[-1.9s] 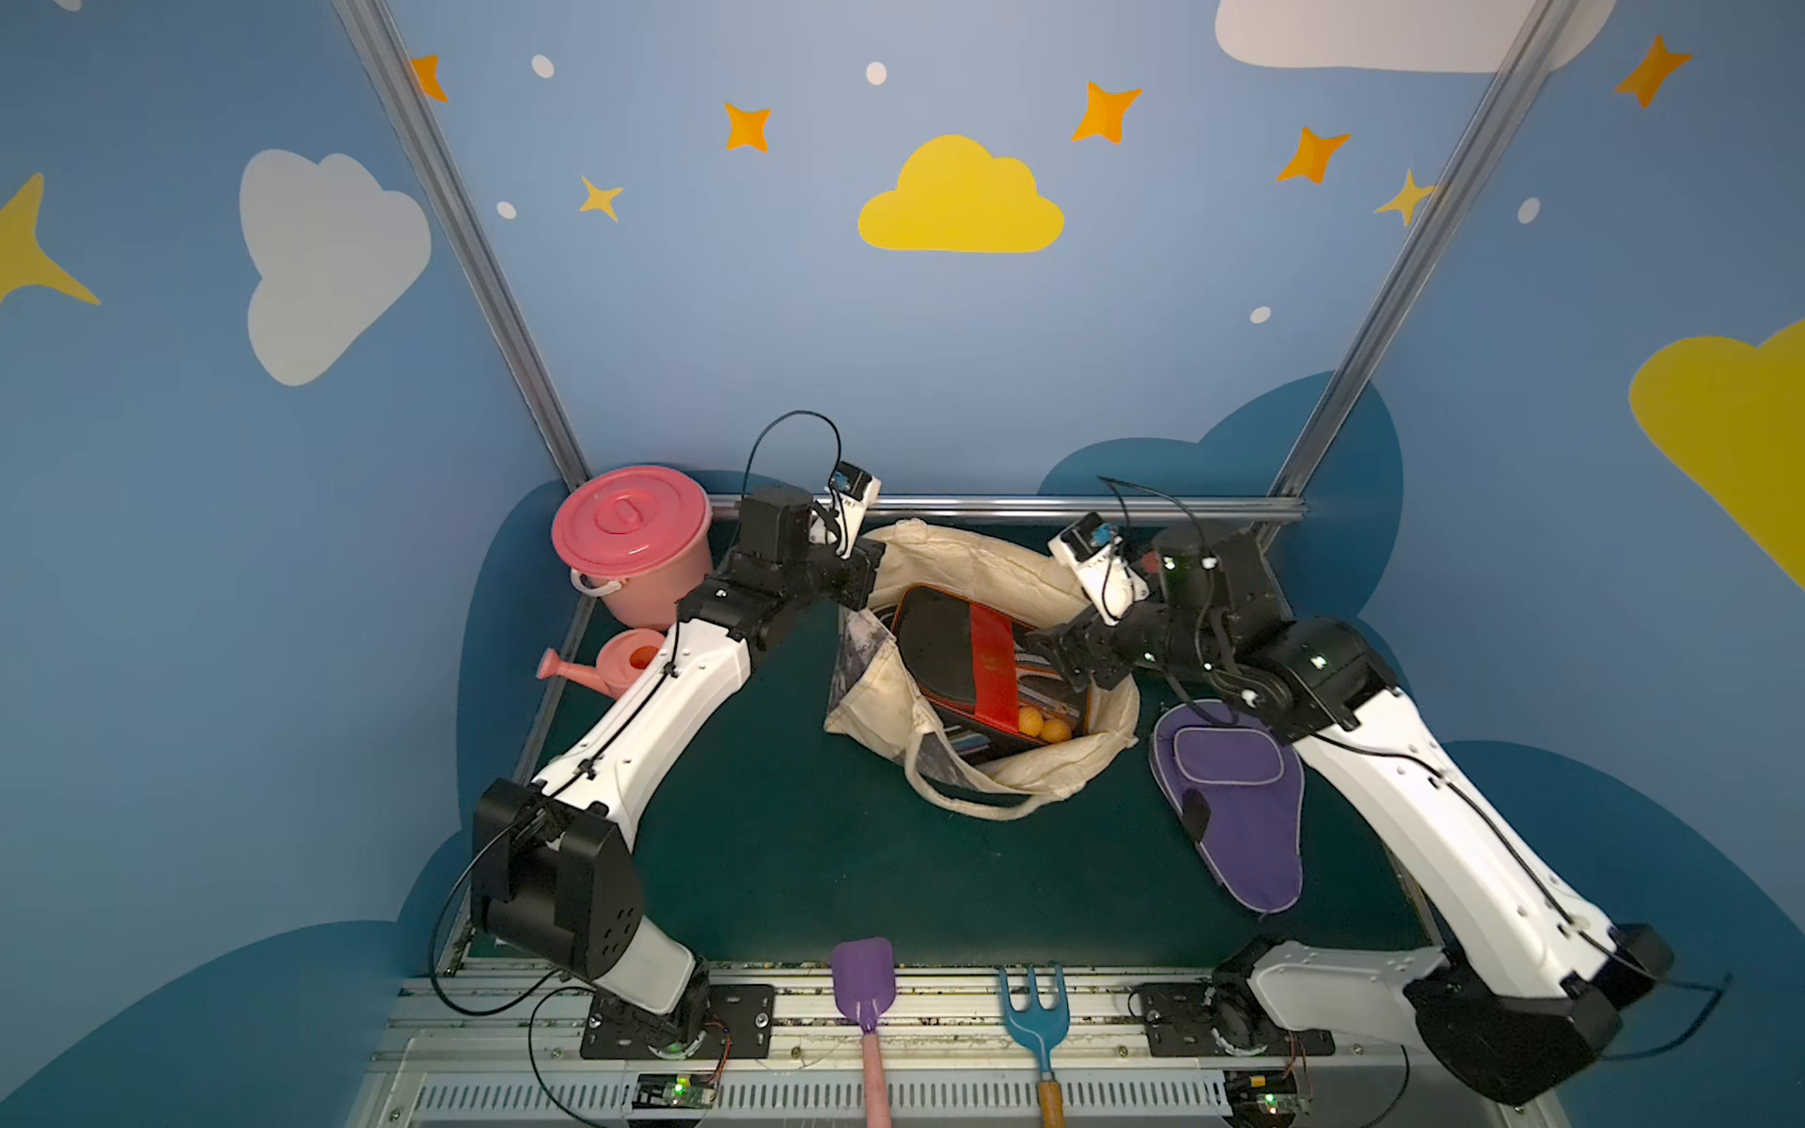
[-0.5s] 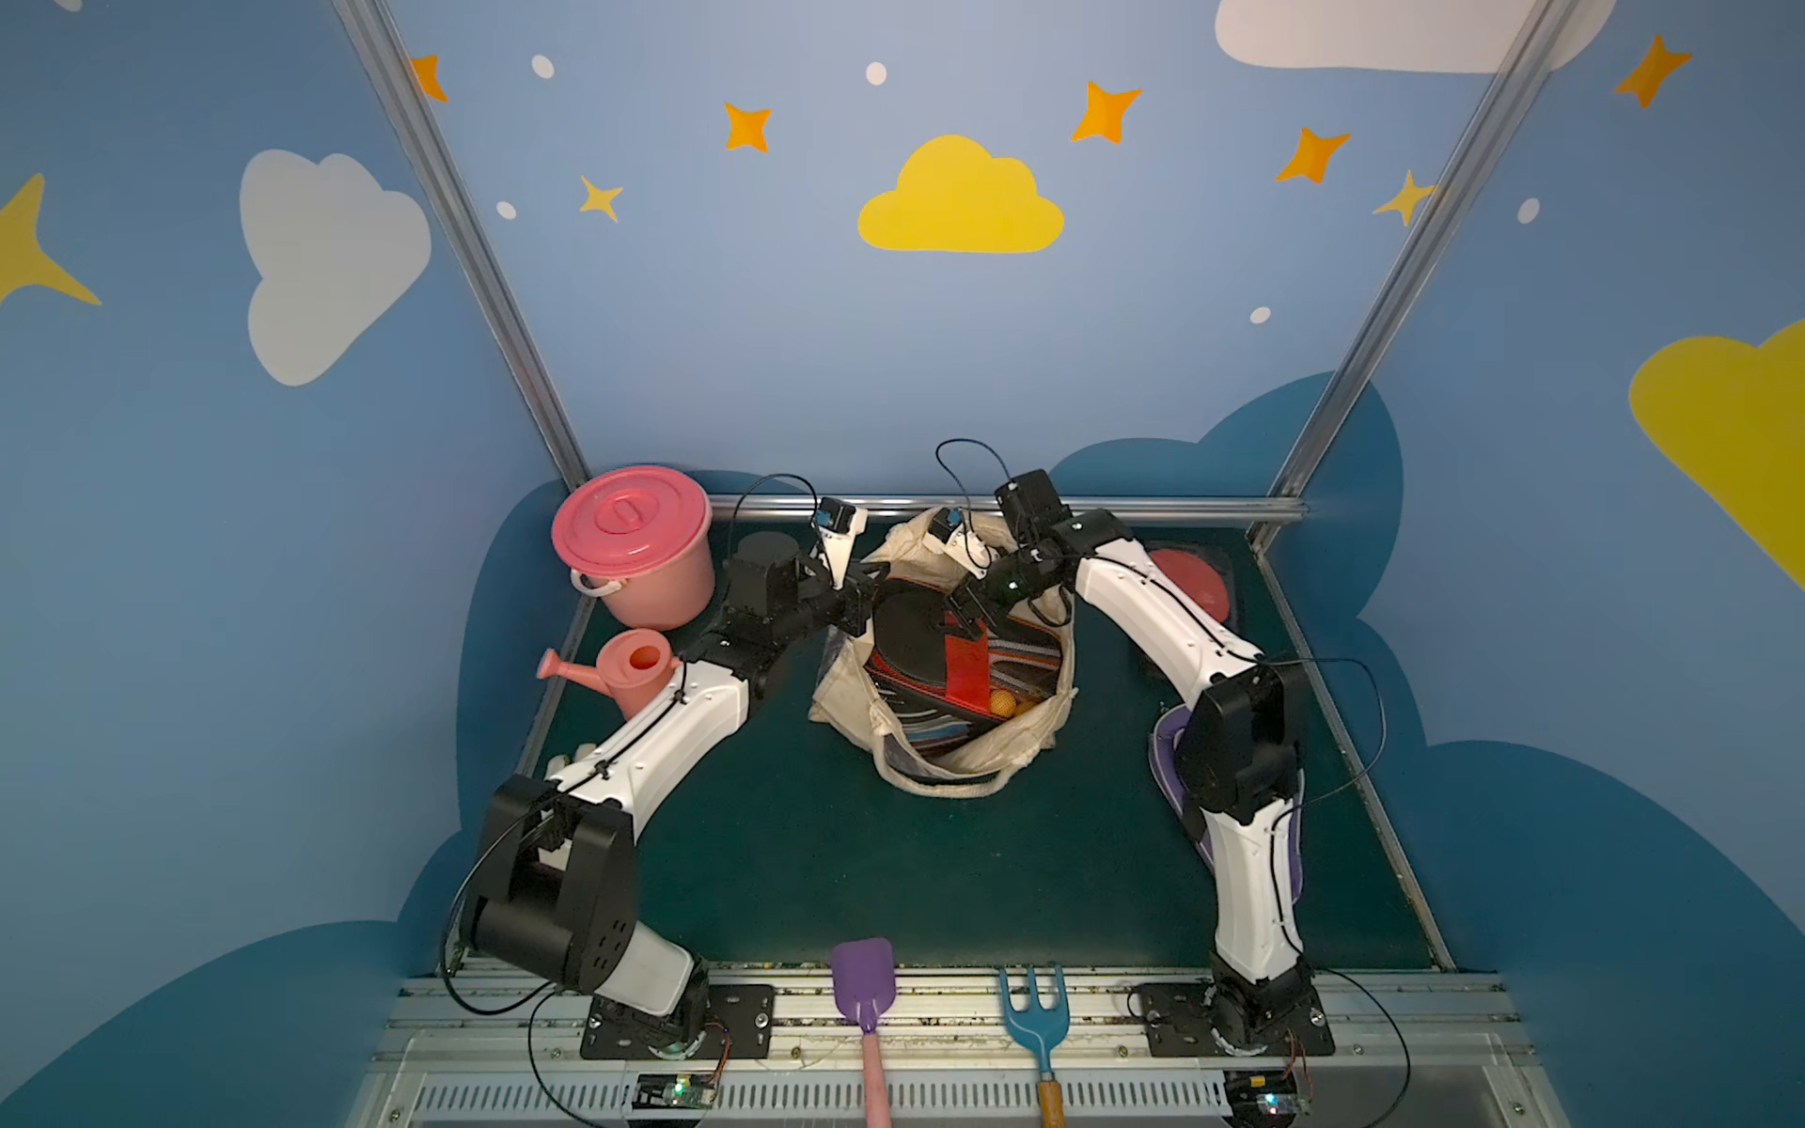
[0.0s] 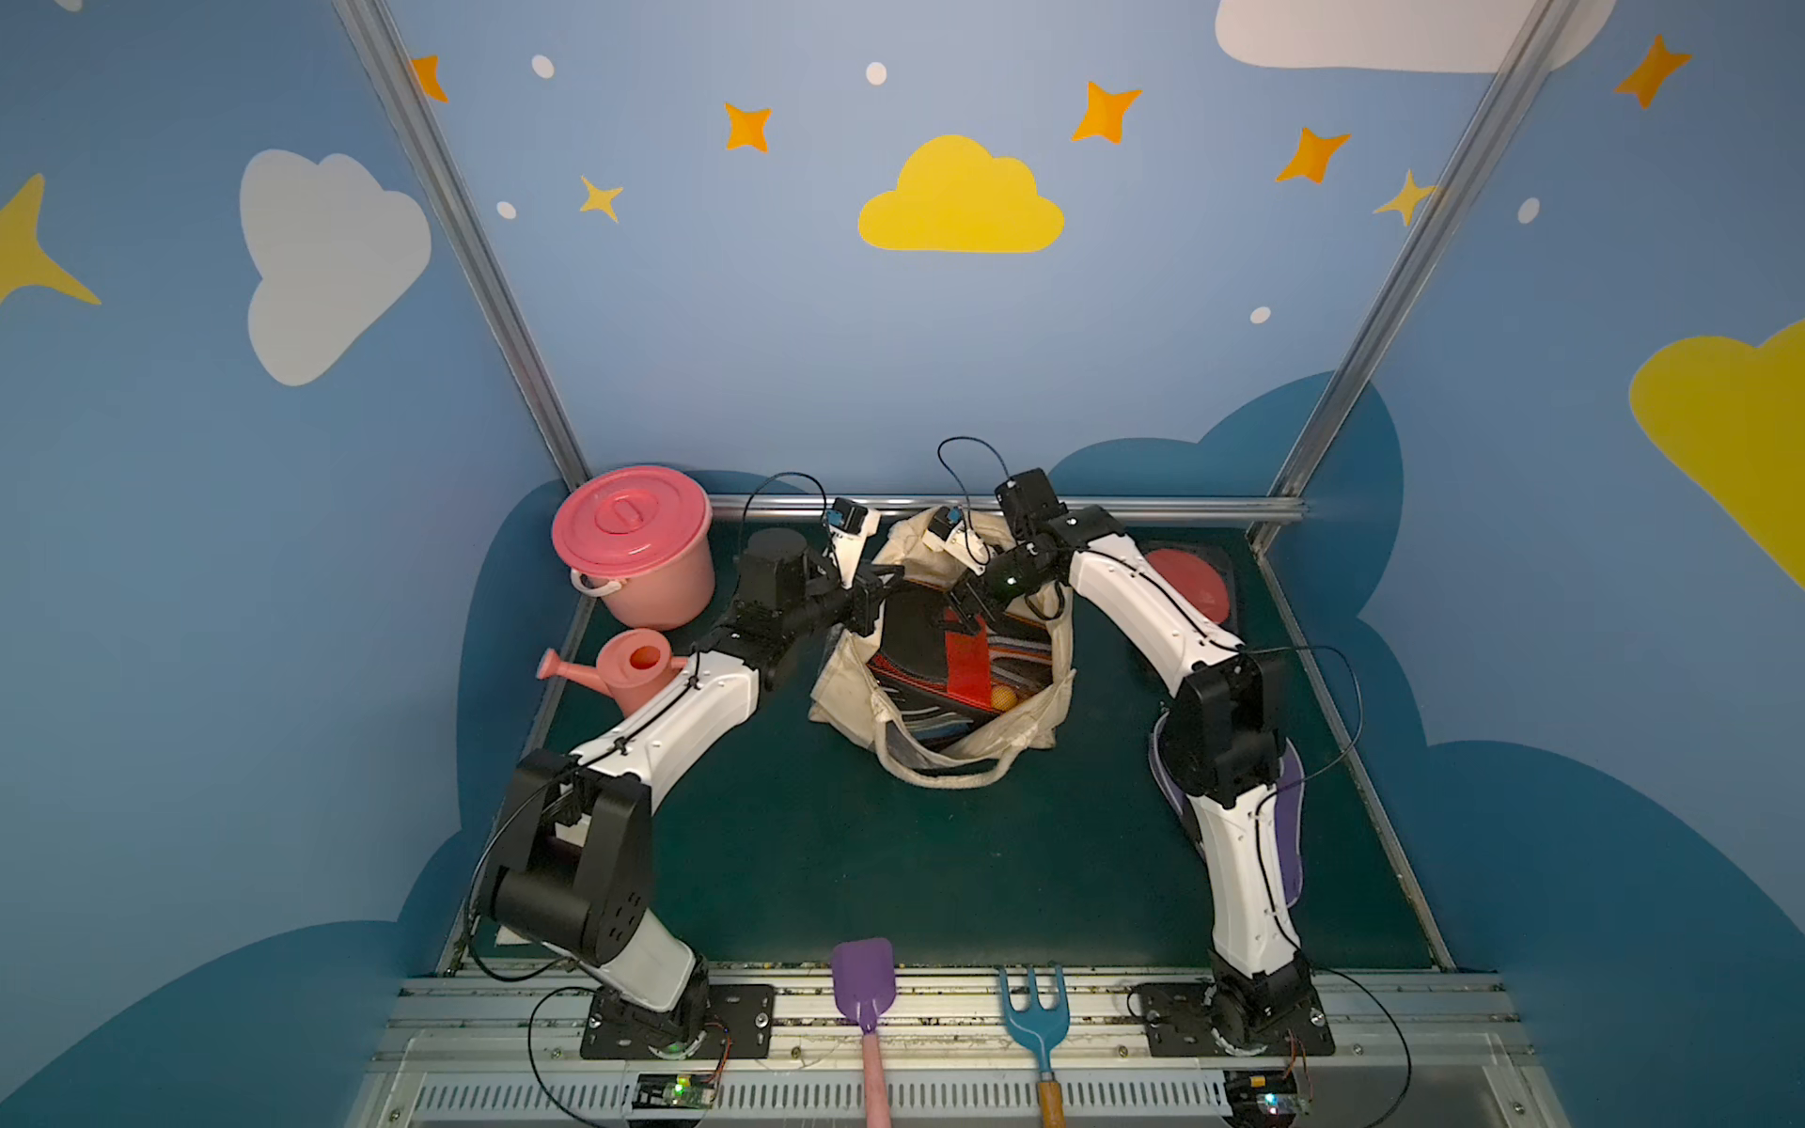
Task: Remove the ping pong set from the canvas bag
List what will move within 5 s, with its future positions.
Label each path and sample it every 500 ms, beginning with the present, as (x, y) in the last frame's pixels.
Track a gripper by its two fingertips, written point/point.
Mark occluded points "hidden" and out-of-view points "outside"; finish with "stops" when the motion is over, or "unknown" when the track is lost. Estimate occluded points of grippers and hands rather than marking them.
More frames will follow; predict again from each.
red and black ping pong set with orange balls: (962, 654) (956, 651) (961, 646) (966, 641) (972, 636) (984, 628) (993, 620) (993, 620) (995, 620) (996, 618) (1050, 543)
robot's left gripper: (904, 570)/(905, 570) (912, 572)/(912, 573) (910, 571)/(910, 572) (878, 548)/(879, 549) (877, 544)/(878, 545) (898, 548)/(899, 548) (915, 552)/(916, 552) (917, 552)/(917, 553) (918, 552)/(918, 553) (912, 556)/(912, 557) (891, 566)/(892, 566)
robot's right gripper: (931, 622)/(957, 593) (938, 632)/(948, 611) (944, 614)/(944, 613) (959, 598)/(959, 597) (978, 572)/(978, 572) (988, 564)/(988, 563) (1002, 564)/(1026, 531) (1001, 589)/(1022, 560) (996, 607)/(1011, 585) (1002, 604)/(1004, 599) (1055, 536)/(1062, 529)

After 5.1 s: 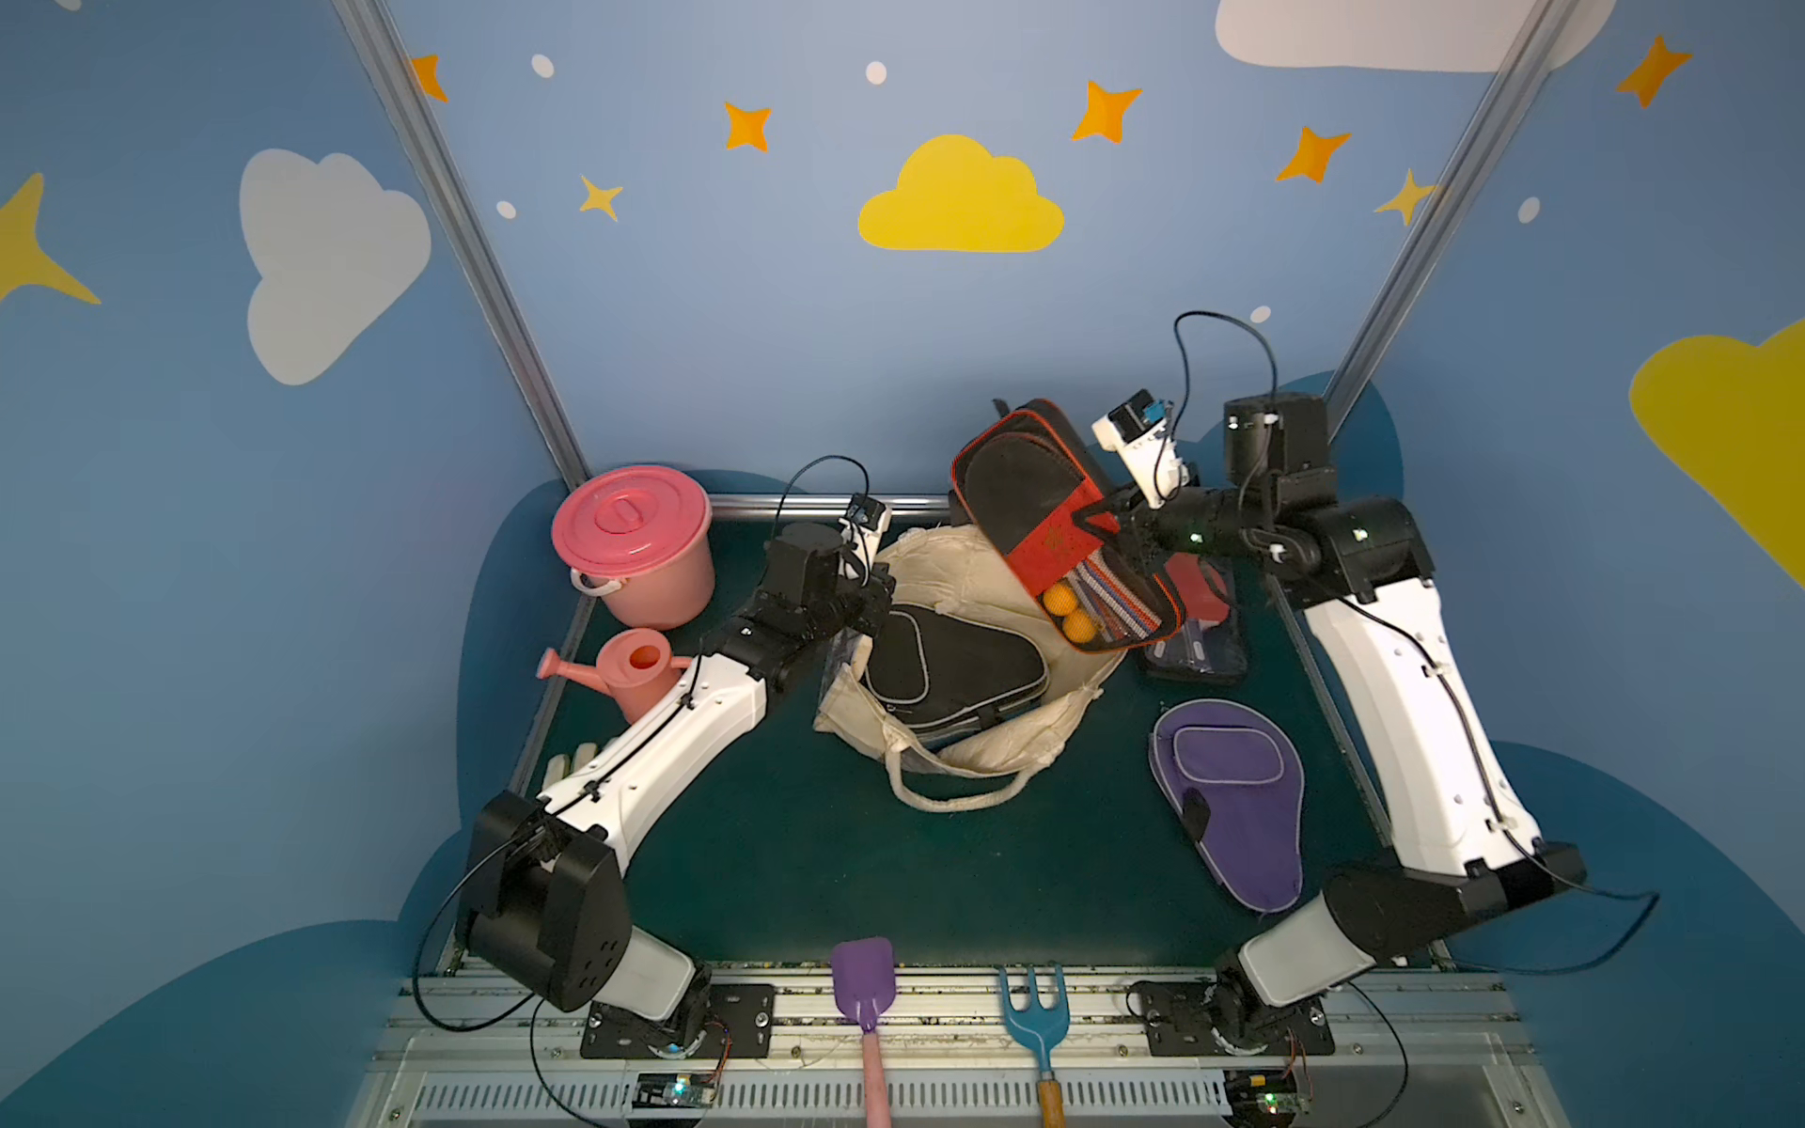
beige canvas bag: (962, 660) (967, 657) (965, 664) (951, 680) (914, 660) stops
red and black ping pong set with orange balls: (1063, 525) (1145, 488) (1178, 496) (1170, 553) (1089, 578) (1091, 595) (1088, 598) stops
black paddle case with white piping: (953, 666) (948, 663) (946, 666) (934, 674) (905, 674) stops
robot's left gripper: (888, 567)/(888, 567) (890, 570)/(891, 570) (885, 568)/(885, 569) (830, 570)/(831, 570) (812, 573)/(813, 574) (836, 580)/(837, 580) (847, 582)/(848, 583) stops
robot's right gripper: (1078, 514)/(1086, 507) (1161, 473)/(1175, 469) (1236, 455)/(1252, 451) (1172, 528)/(1184, 526) (1102, 555)/(1110, 557) (1105, 572)/(1110, 577) (1098, 569)/(1103, 573) (1094, 600)/(1107, 609) (1097, 583)/(1100, 584) (1104, 594)/(1107, 596) (1111, 598)/(1112, 598)

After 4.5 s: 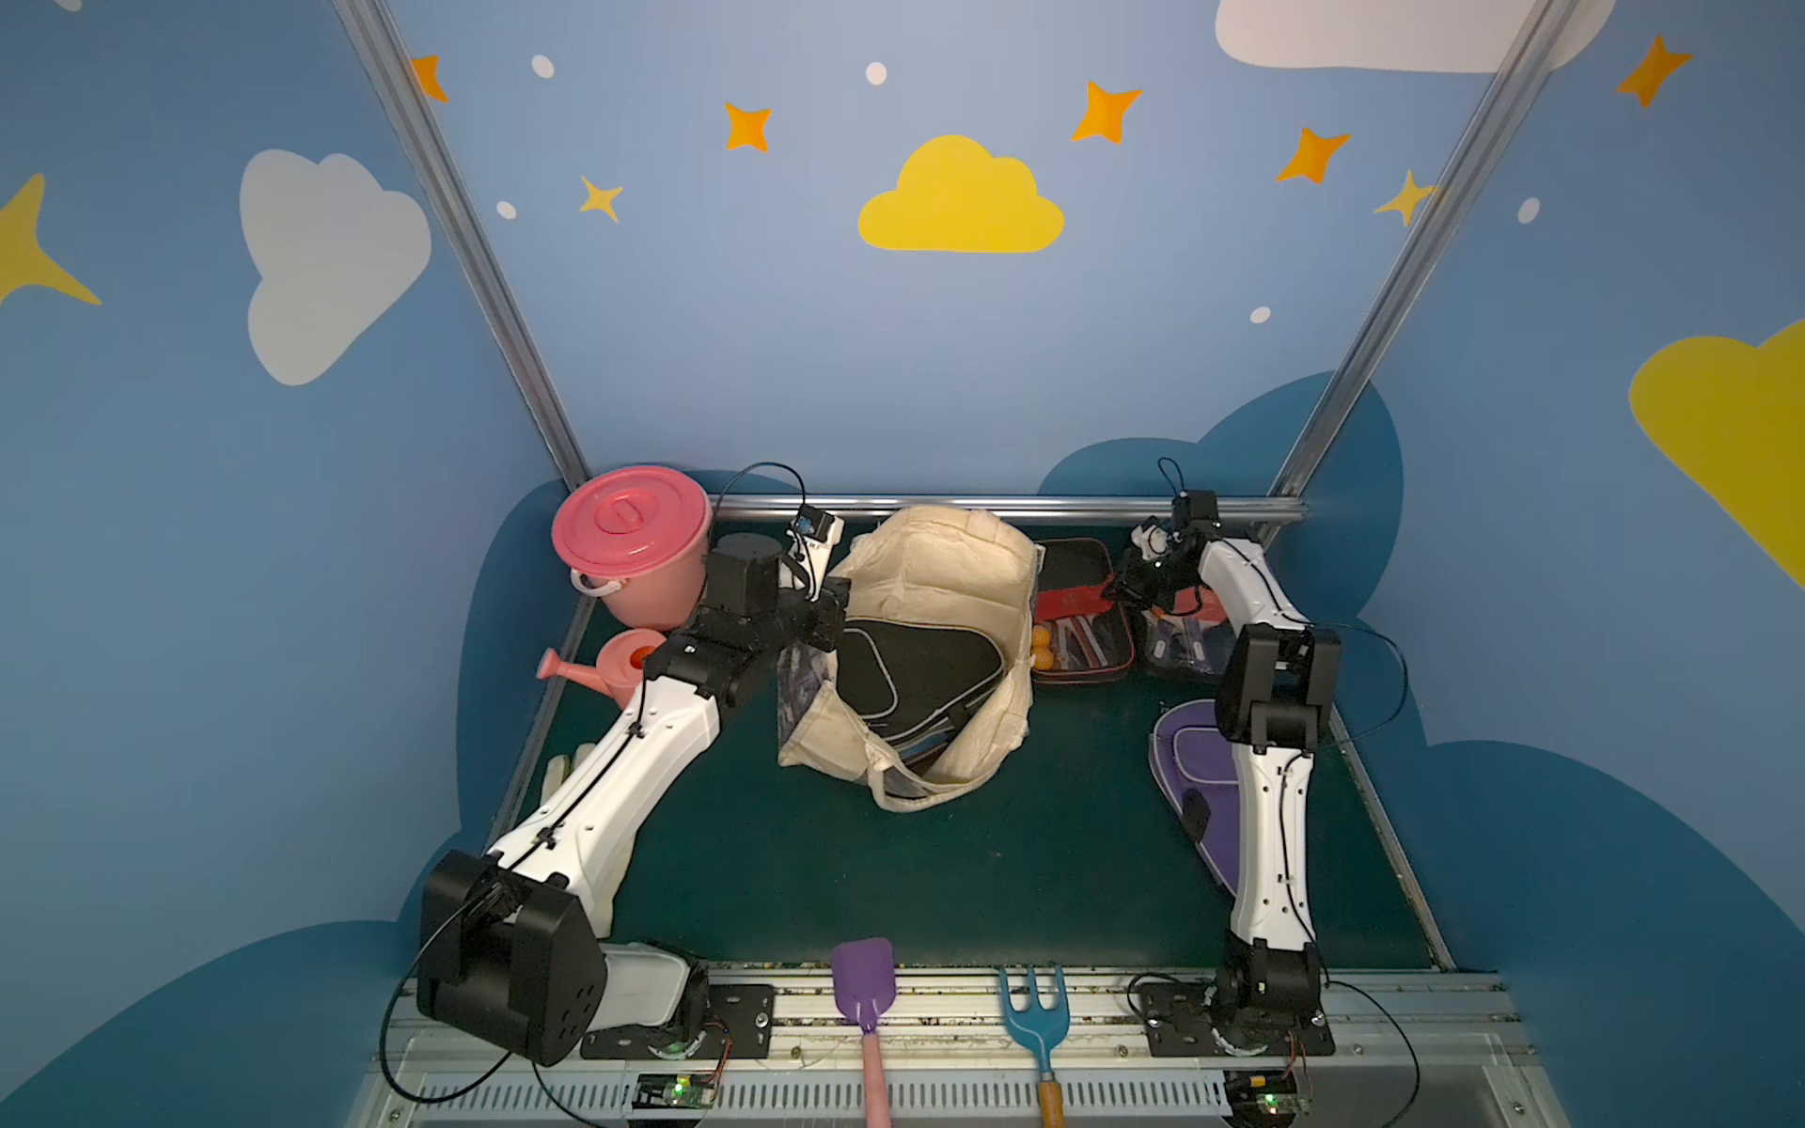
robot's right gripper: (1104, 594)/(1107, 596) (1111, 598)/(1112, 598) (1127, 599)/(1128, 600) (1131, 599)/(1132, 600) (1144, 601)/(1145, 601) (1145, 600)/(1146, 600) (1138, 598)/(1151, 605) (1124, 573)/(1159, 586) (1075, 560)/(1121, 557) (994, 612)/(1025, 558) (930, 707)/(947, 655)

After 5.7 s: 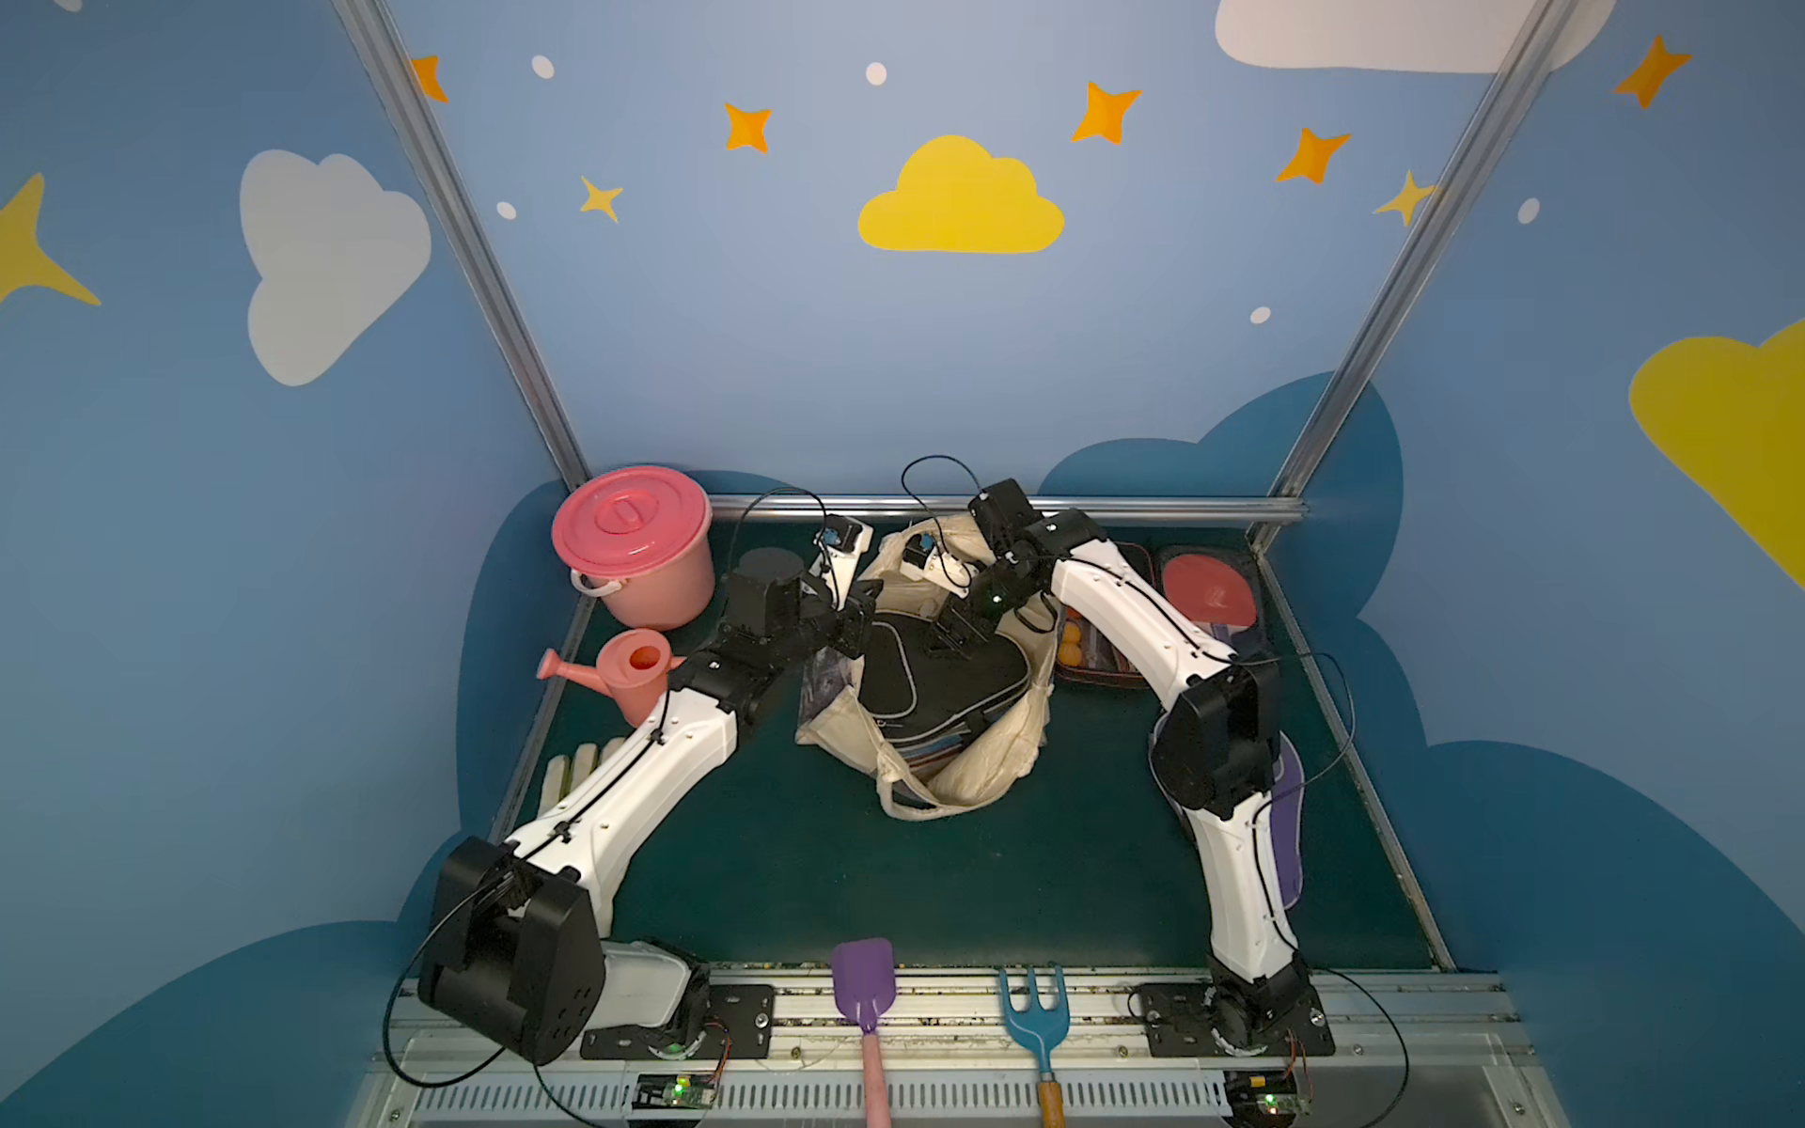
black paddle case with white piping: (939, 674) (941, 670) (942, 666) (945, 677) (951, 659) (962, 638) stops
robot's left gripper: (885, 583)/(885, 583) (895, 586)/(896, 586) (899, 589)/(899, 590) (890, 592)/(891, 593) (876, 583)/(877, 584) (880, 573)/(881, 574) (921, 589)/(922, 589) stops
robot's right gripper: (924, 651)/(946, 611) (920, 653)/(942, 622) (925, 654)/(934, 640) (939, 648)/(939, 648) (955, 632)/(955, 632) (980, 582)/(980, 581) (990, 578)/(1011, 556) (996, 556)/(1026, 522) (984, 578)/(1016, 540) (1003, 597)/(1034, 568) (1018, 605)/(1029, 599)

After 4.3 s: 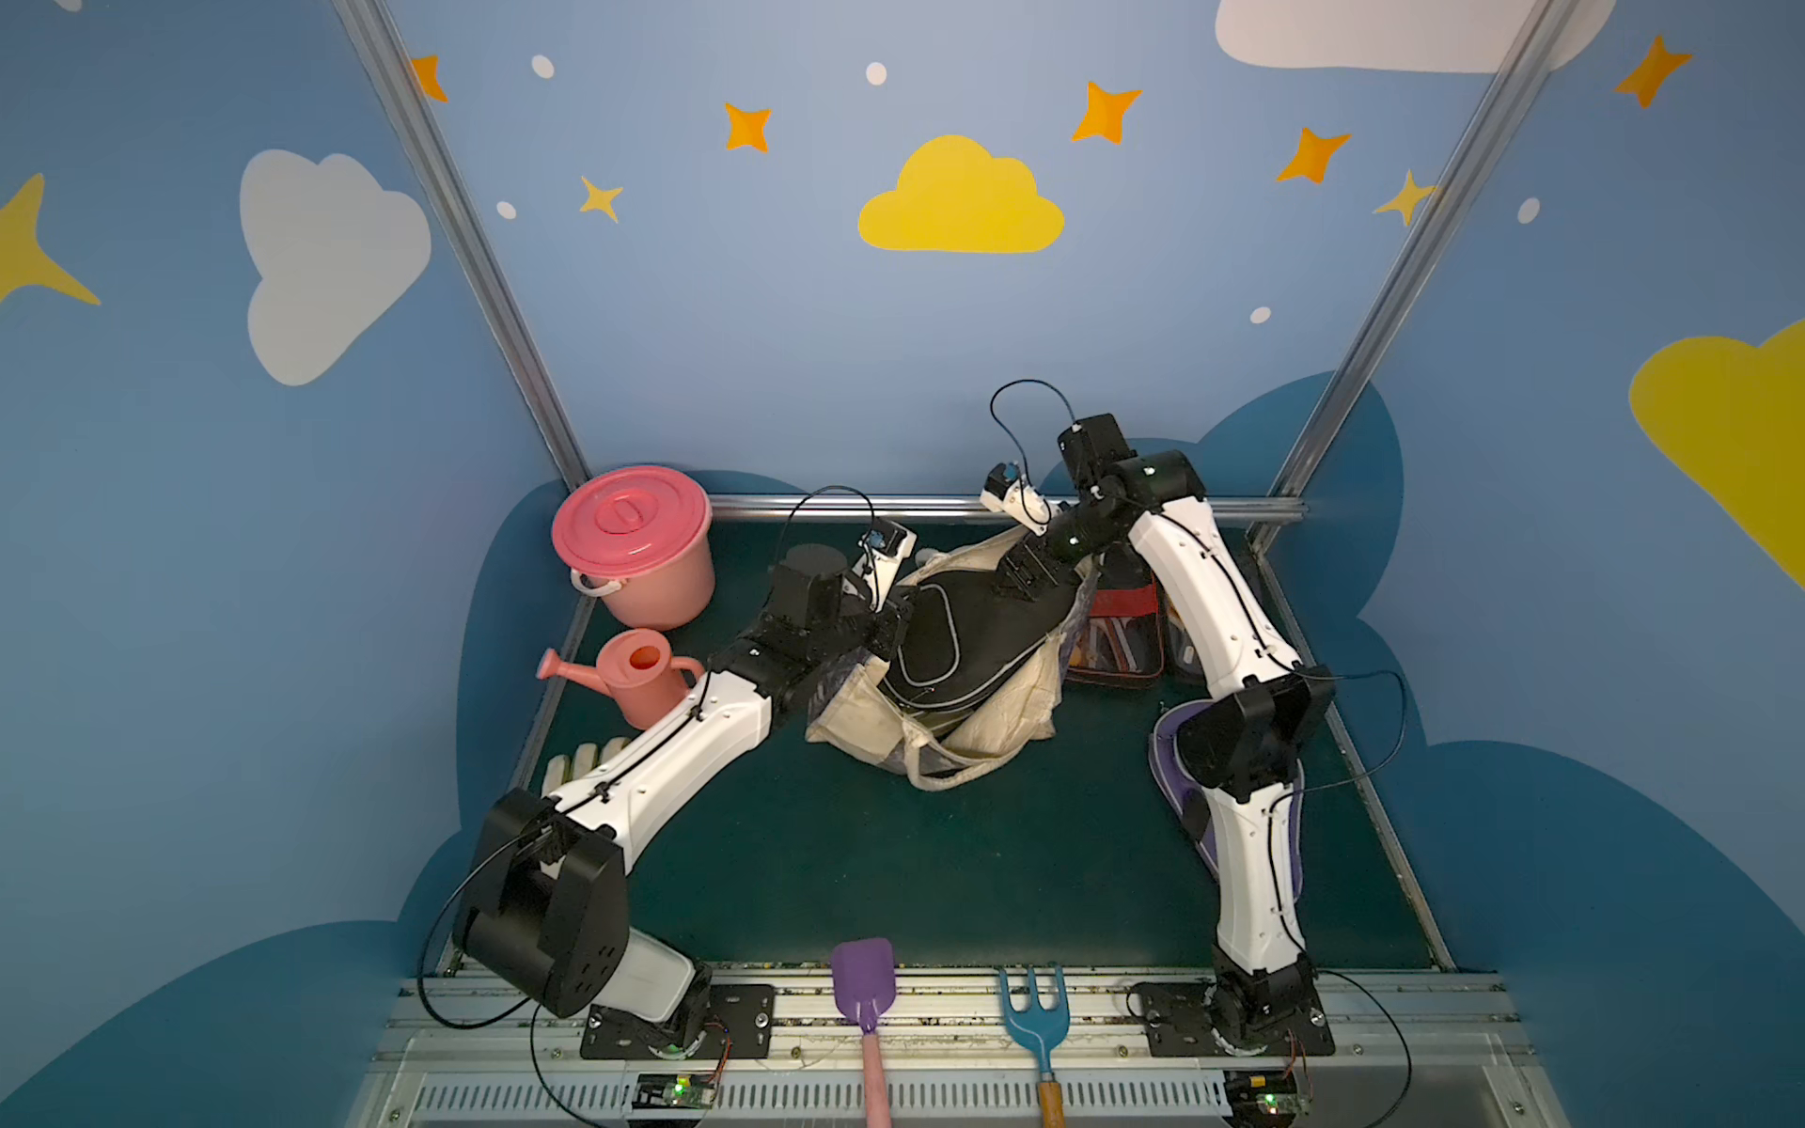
beige canvas bag: (948, 663) (950, 665) (952, 667) (945, 669) (926, 669) (922, 666) (921, 666) (915, 666) (900, 684) (888, 699) (888, 699)
black paddle case with white piping: (976, 632) (976, 637) (976, 643) (983, 630) (1038, 546) (1110, 501) (1121, 551) (1055, 572) (1038, 608) (1034, 616) (1022, 601)
olive green paddle case: (951, 674) (951, 675) (951, 676) (942, 678) (919, 683) (914, 685) (912, 686) (905, 688) (896, 705) (891, 719) (891, 719)
robot's left gripper: (920, 589)/(920, 590) (921, 592)/(922, 592) (918, 590)/(918, 591) (874, 578)/(875, 579) (836, 590)/(837, 591) (836, 600)/(837, 601) (836, 601)/(837, 601) (837, 604)/(838, 604) (823, 608)/(824, 609) stops
robot's right gripper: (995, 588)/(1028, 552) (1004, 607)/(1032, 586) (1021, 607)/(1022, 607) (1024, 587)/(1024, 586) (1091, 505)/(1091, 504) (1188, 484)/(1189, 484) (1160, 530)/(1160, 530) (1034, 572)/(1035, 572) (1037, 622)/(1037, 623) (1049, 614)/(1050, 614) (1027, 603)/(1028, 603)

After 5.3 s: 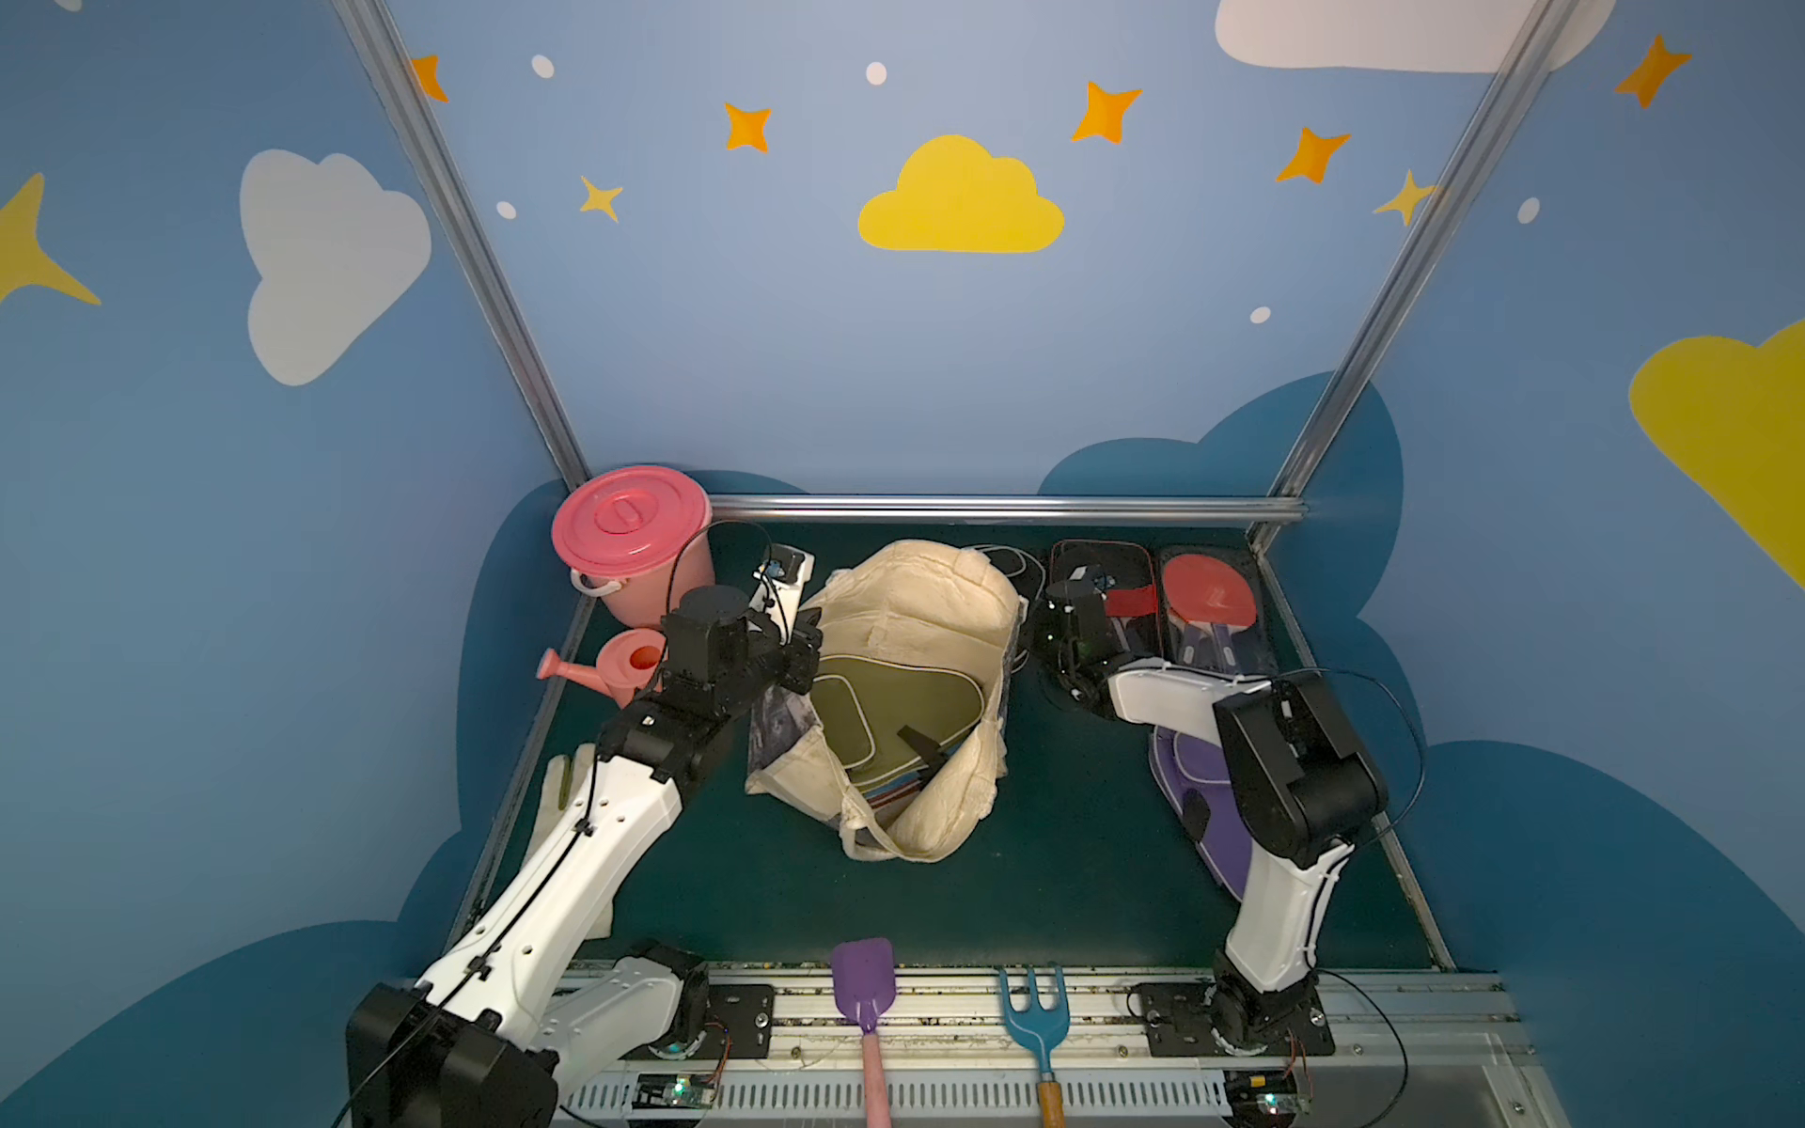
beige canvas bag: (888, 699) (888, 699) (892, 697) (894, 697) (894, 703) (894, 712) (905, 713) (927, 719) (971, 741) (974, 754) (980, 771)
olive green paddle case: (891, 719) (891, 719) (893, 717) (894, 716) (894, 719) (890, 726) (891, 728) (905, 734) (953, 763) (967, 769) (970, 763)
robot's left gripper: (823, 610)/(824, 611) (824, 609)/(825, 610) (828, 610)/(828, 611) (829, 611)/(830, 612) (819, 612)/(820, 613) (807, 627)/(808, 627) (802, 636)/(802, 636) (798, 617)/(799, 617) (867, 653)/(868, 653) (889, 655)/(890, 655) (905, 646)/(906, 646)
robot's right gripper: (1027, 614)/(1027, 614) (1036, 623)/(1036, 623) (1036, 622)/(1048, 632) (1035, 596)/(1062, 613) (1037, 556)/(1083, 559) (1014, 632)/(1058, 616) (1021, 666)/(1022, 666) (1065, 679)/(1065, 679) (1132, 701)/(1132, 701) (1085, 660)/(1142, 632) (971, 769)/(1003, 718)

